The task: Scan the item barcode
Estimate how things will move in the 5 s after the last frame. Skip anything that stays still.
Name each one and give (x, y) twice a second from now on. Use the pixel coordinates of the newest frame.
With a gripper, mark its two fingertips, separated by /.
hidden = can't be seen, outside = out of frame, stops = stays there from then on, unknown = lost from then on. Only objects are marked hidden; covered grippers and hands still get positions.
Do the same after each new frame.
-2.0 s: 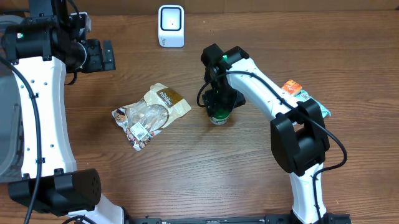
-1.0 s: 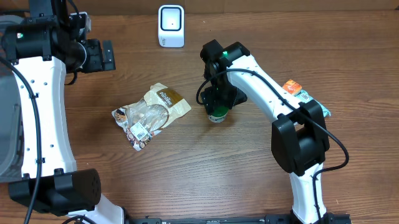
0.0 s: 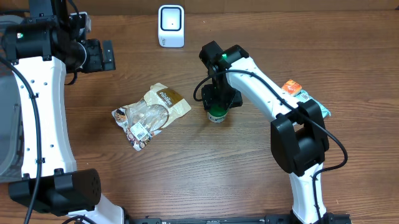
green-lidded jar: (218, 110) (218, 111) (217, 99) (216, 84) (215, 68) (212, 64) (209, 62) (198, 9) hidden hidden (177, 2)
robot's right gripper: (210, 110)/(229, 107) (211, 110)/(228, 108) (193, 104)/(209, 104) (191, 74)/(200, 83) (216, 60)/(220, 72) (222, 58)/(227, 68) (211, 58)/(221, 62) (197, 8)/(216, 6) outside (169, 9)/outside (168, 11)/outside

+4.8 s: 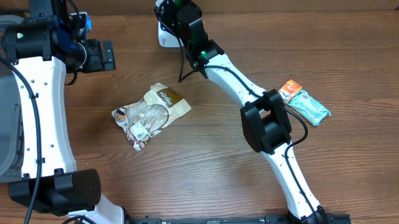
green-lidded jar: (178, 2) (175, 2) (178, 9) (234, 79) (267, 79) (271, 80) stops
robot's right gripper: (169, 10)/outside (168, 20)/(180, 6) (179, 22)/(197, 10) (231, 77)/(248, 75) (263, 76)/(279, 78) (257, 78)/(285, 82) (216, 56)/(238, 62) (177, 96)/(195, 98) (167, 109)/(185, 113) (186, 117)/(204, 118) (165, 86)/(185, 81)

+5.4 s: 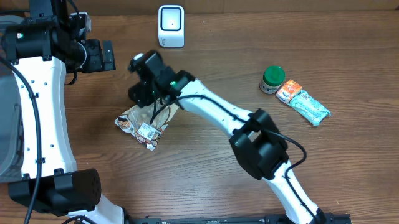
beige and brown snack pouch: (151, 114) (173, 120) (196, 123) (196, 123) (196, 123) (202, 120) (206, 117) (206, 117) (203, 118) (201, 114) (198, 94)
robot's right gripper: (134, 96)/(151, 83) (171, 100)/(190, 86) (198, 111)/(220, 107) (180, 135)/(196, 122) (158, 150)/(170, 131) (164, 112)/(186, 103) (206, 79)/(227, 79) (213, 106)/(228, 107) (204, 120)/(215, 121) (208, 118)/(208, 118) (202, 89)/(202, 89)

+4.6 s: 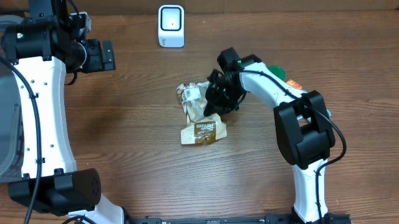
beige and brown snack pouch: (201, 113) (197, 89) (198, 70) (200, 52) (206, 26) (205, 12) (199, 14) (197, 17) (194, 20) (222, 34) (274, 52)
robot's right gripper: (207, 114)/(207, 114) (203, 88)/(203, 88) (206, 91)/(206, 91) (207, 75)/(207, 75) (210, 9)/(210, 9) outside (187, 7)/(187, 7) (191, 13)/(191, 13) (189, 14)/(189, 14) (181, 21)/(181, 21) (264, 32)/(264, 32)

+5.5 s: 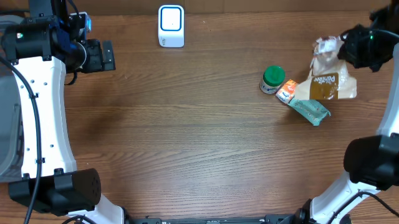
beige and brown snack pouch: (326, 71) (325, 98) (324, 96) stops
robot's left gripper: (78, 66)/(114, 61) (78, 66)/(114, 61) (78, 66)/(114, 61) (78, 66)/(114, 61) (78, 66)/(114, 61) (78, 66)/(114, 61) (78, 66)/(114, 61) (78, 66)/(114, 61) (78, 66)/(114, 61) (78, 66)/(114, 61) (98, 60)/(136, 62)
robot's right gripper: (340, 58)/(340, 58) (321, 78)/(328, 82) (277, 61)/(310, 69) (251, 82)/(284, 92) (293, 74)/(331, 78) (291, 109)/(329, 100) (273, 130)/(306, 119) (266, 135)/(297, 122) stops

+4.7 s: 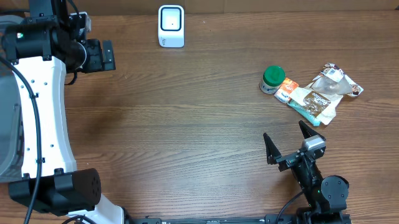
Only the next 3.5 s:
robot's left gripper: (79, 66)/(114, 61) (107, 65)/(149, 76) (89, 100)/(127, 102) (89, 127)/(126, 126) (87, 134)/(123, 131) stops

